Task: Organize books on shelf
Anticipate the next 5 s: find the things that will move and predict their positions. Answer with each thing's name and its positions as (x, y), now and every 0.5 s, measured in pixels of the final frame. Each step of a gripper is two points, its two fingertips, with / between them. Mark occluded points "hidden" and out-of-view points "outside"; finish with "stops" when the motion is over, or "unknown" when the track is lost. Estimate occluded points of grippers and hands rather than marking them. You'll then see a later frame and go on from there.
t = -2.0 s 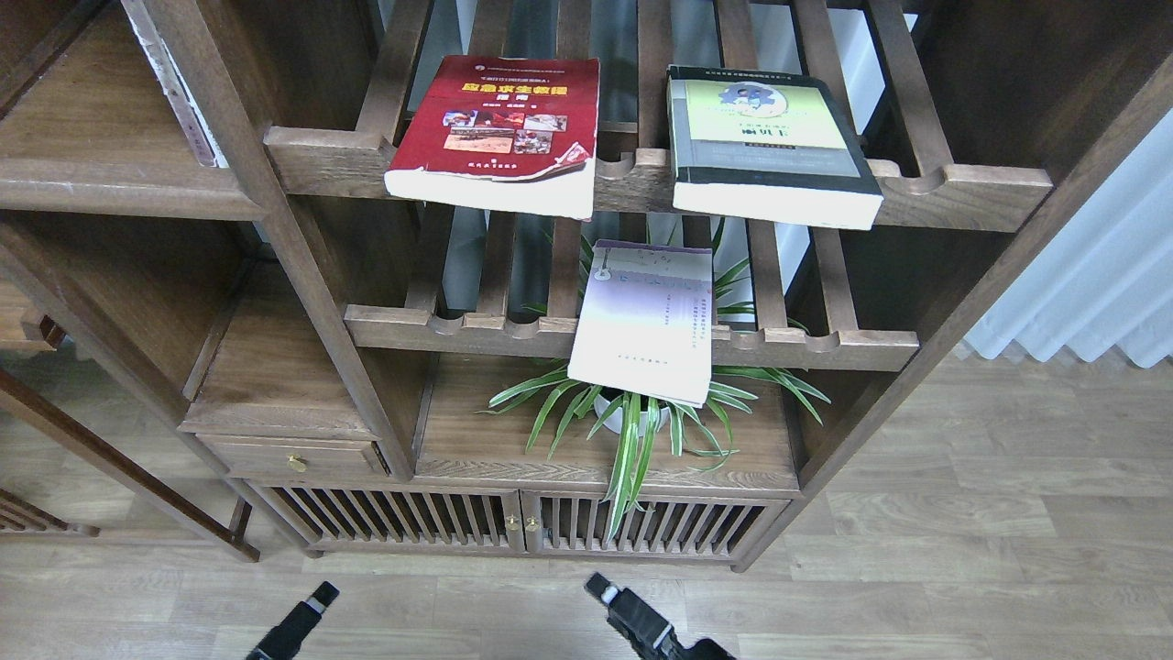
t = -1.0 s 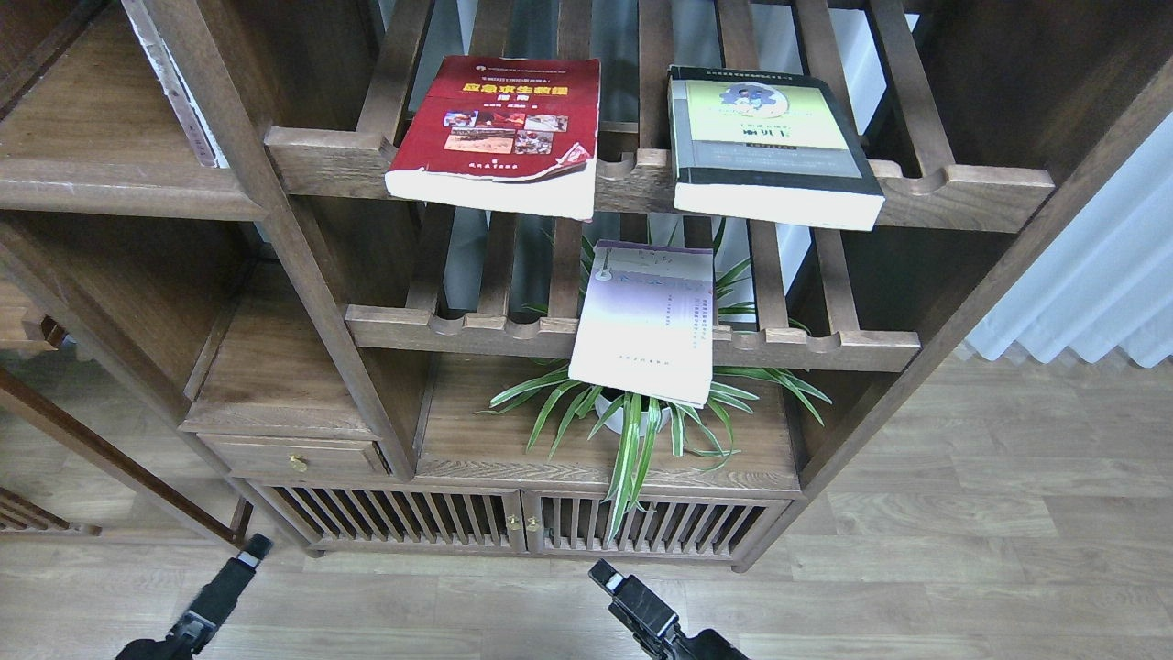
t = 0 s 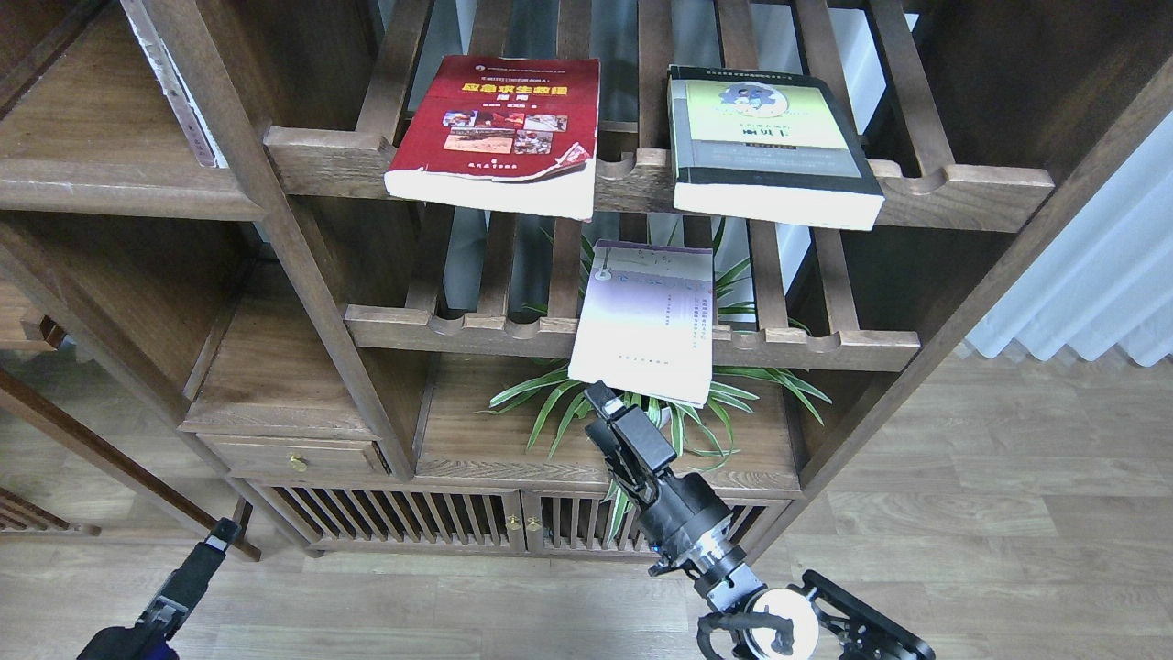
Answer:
pale lavender book: (645, 321) (645, 320) (651, 306) (617, 337) (556, 472) (529, 544) (511, 568) (499, 588) (451, 592) (350, 531) (64, 353)
robot's left gripper: (189, 517)/(263, 559) (172, 505)/(249, 546) (163, 497)/(240, 538) (155, 505)/(231, 547) (180, 507)/(256, 547) (325, 525)/(397, 561) (436, 546)/(502, 585) (470, 561)/(473, 562) (418, 570)/(421, 572) (269, 483)/(274, 486) outside
robot's right gripper: (623, 385)/(557, 431) (657, 330)/(597, 358) (650, 327)/(644, 329) (618, 389)/(616, 390) (557, 534)/(555, 536) (539, 580)/(536, 584) (515, 618)/(513, 622) (511, 635)/(508, 640) (545, 605)/outside (557, 608)/outside (570, 616)/outside

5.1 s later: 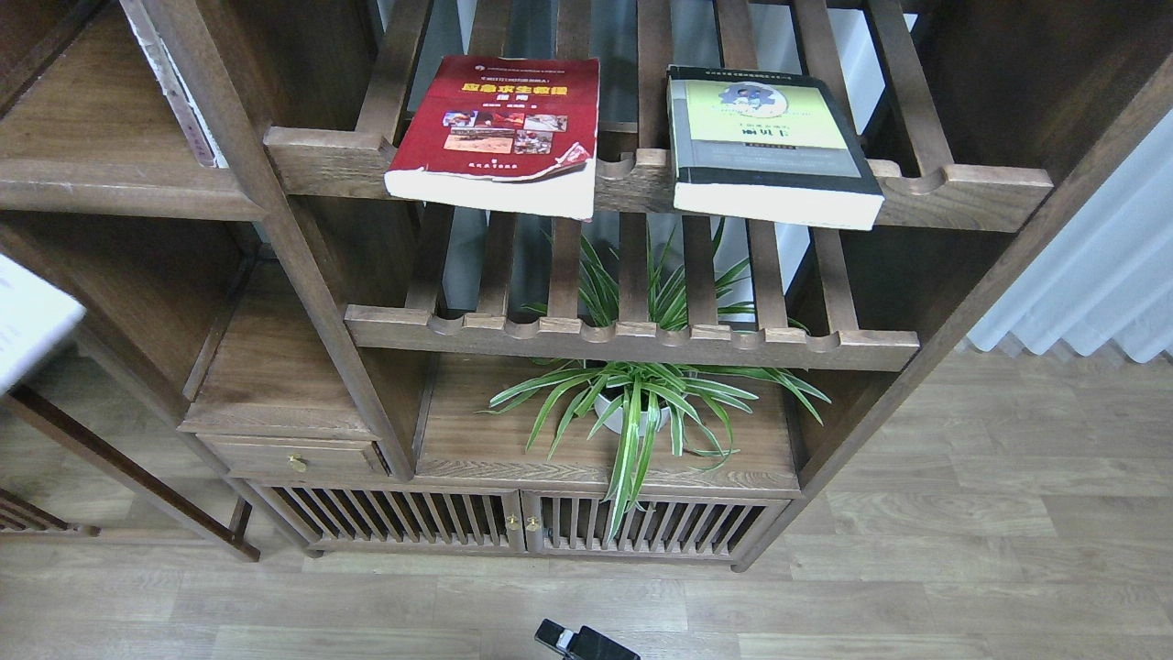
pale lavender book: (18, 325) (18, 133) (42, 24) (85, 35) (115, 64) stops
robot's left gripper: outside outside outside outside outside outside outside/(64, 336) outside/(82, 370) stops
robot's right gripper: (571, 616)/outside (577, 611)/outside (579, 615)/outside (580, 614)/outside (585, 604)/outside (624, 514)/(565, 566) (649, 388)/(579, 433) (704, 248)/(615, 299) (818, 188)/(718, 225) (806, 166)/(704, 208) (814, 139)/(709, 182)

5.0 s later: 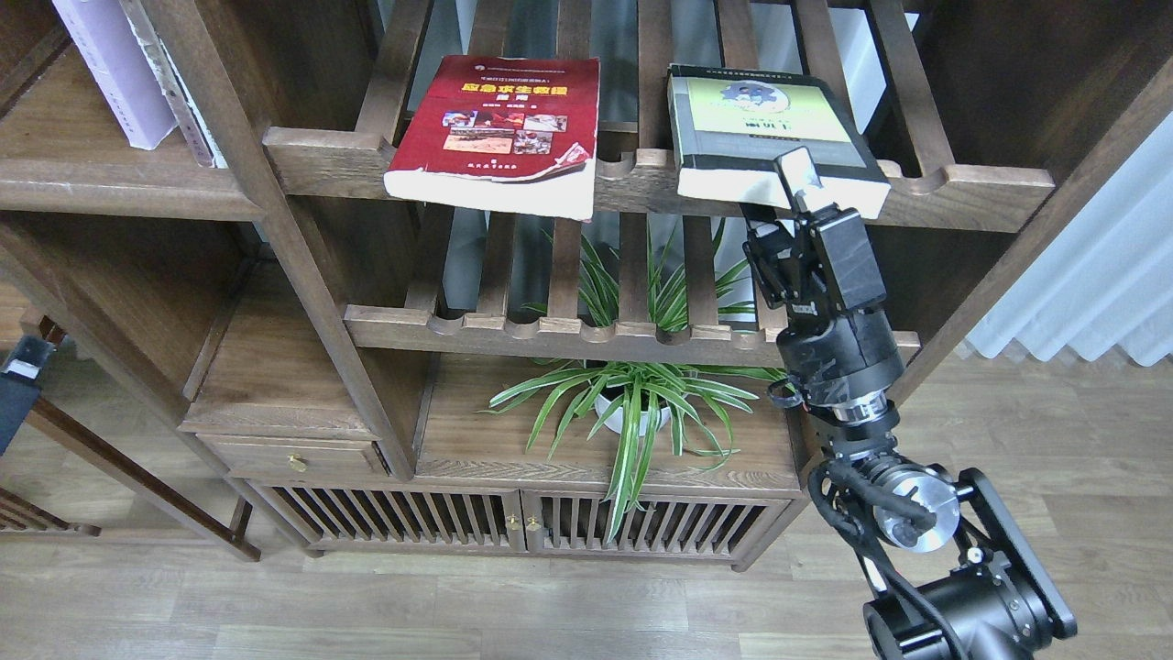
green and black book: (773, 137) (778, 138) (776, 139) (776, 145) (767, 205) (719, 387) (602, 485) (546, 539) (530, 558) (391, 512) (58, 284)
robot's left gripper: outside/(82, 370) outside/(82, 370) outside/(80, 370) outside/(73, 370) outside/(97, 398) (159, 423)/(244, 467) (331, 479)/(404, 524) (441, 482)/(503, 532) (513, 524)/(517, 528) (367, 472)/(369, 474) outside
robot's right gripper: (813, 139)/(708, 182) (814, 148)/(711, 194) (809, 138)/(710, 185) (765, 142)/(763, 143) (741, 291)/(740, 291) (692, 452)/(691, 452) (605, 534)/(605, 535) (543, 613)/(542, 615) (548, 609)/(536, 630) (557, 590)/outside (563, 588)/outside

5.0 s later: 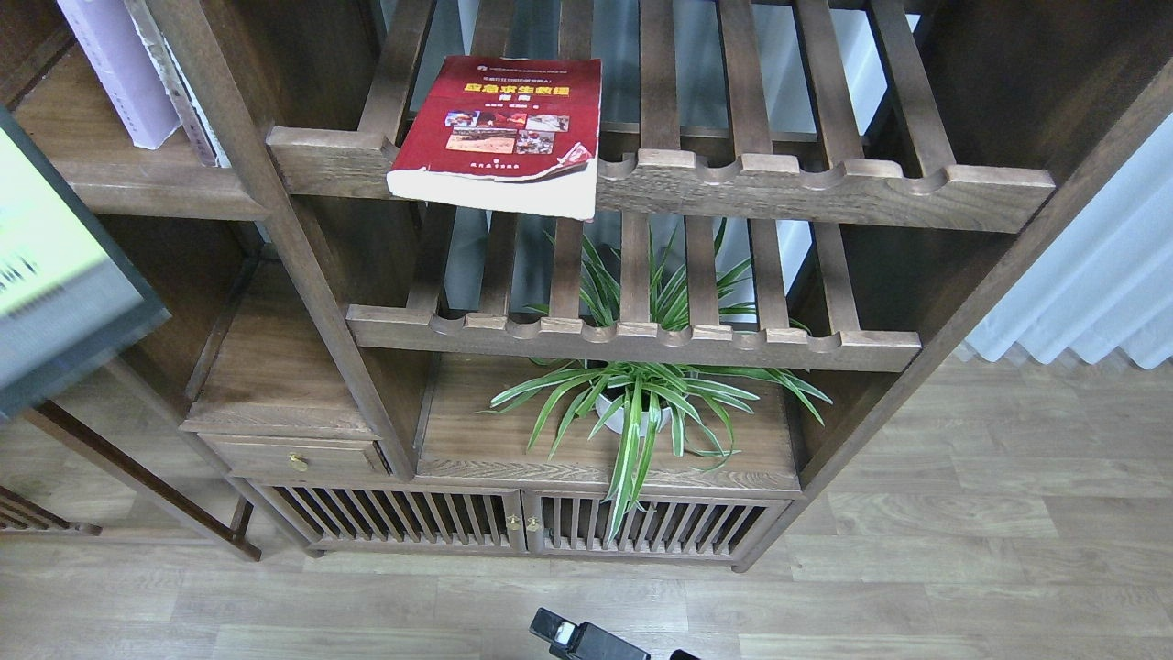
green and black book: (37, 269) (12, 79) (29, 34) (82, 68) stops
red book: (499, 136) (499, 136) (499, 136) (499, 136) (499, 136) (499, 136) (499, 136) (499, 136) (499, 135) (501, 140) (495, 183)
robot's left gripper: outside outside outside outside outside outside/(109, 383) outside/(93, 417) outside/(84, 419) outside/(80, 421) outside/(75, 421) (16, 402)/(124, 436)
robot's right gripper: (564, 589)/outside (568, 590)/outside (570, 590)/outside (575, 583)/outside (617, 519)/(558, 581) (620, 393)/(551, 449) (563, 244)/(485, 317) (545, 166)/(463, 241) (545, 159)/(470, 231) (513, 144)/(488, 166) (502, 242)/(498, 246)

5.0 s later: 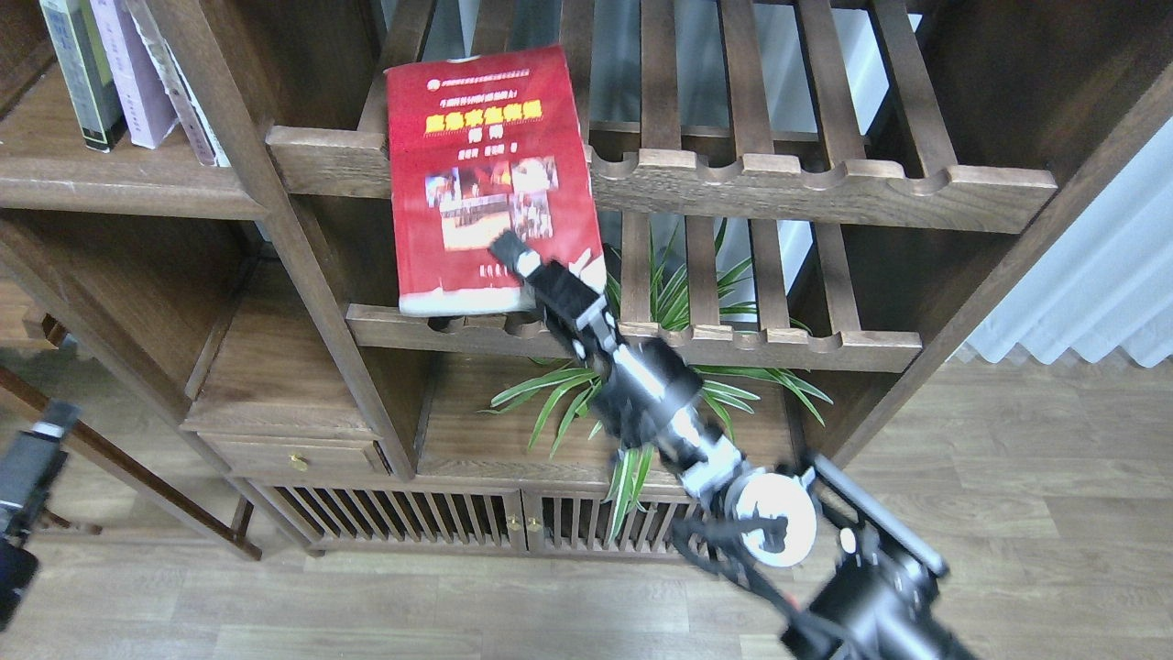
red book: (495, 182) (522, 347) (545, 431) (480, 523) (472, 528) (373, 503) (45, 277) (6, 77) (10, 19) (16, 14) (32, 81)
robot's left gripper: (15, 402)/(122, 436) (172, 425)/(255, 468) (320, 444)/(394, 486) (431, 449)/(469, 475) (450, 497)/(450, 497) (360, 458)/(360, 458) outside outside outside outside outside
robot's right gripper: (502, 240)/(498, 244) (525, 400)/(522, 403) (563, 496)/(560, 499) (485, 581)/(483, 584) (484, 590)/(481, 596) (512, 551)/(471, 644) (523, 538)/(482, 628) (521, 548)/(481, 639) (523, 546)/(482, 637) (524, 546)/(483, 636) (537, 530)/(494, 617)

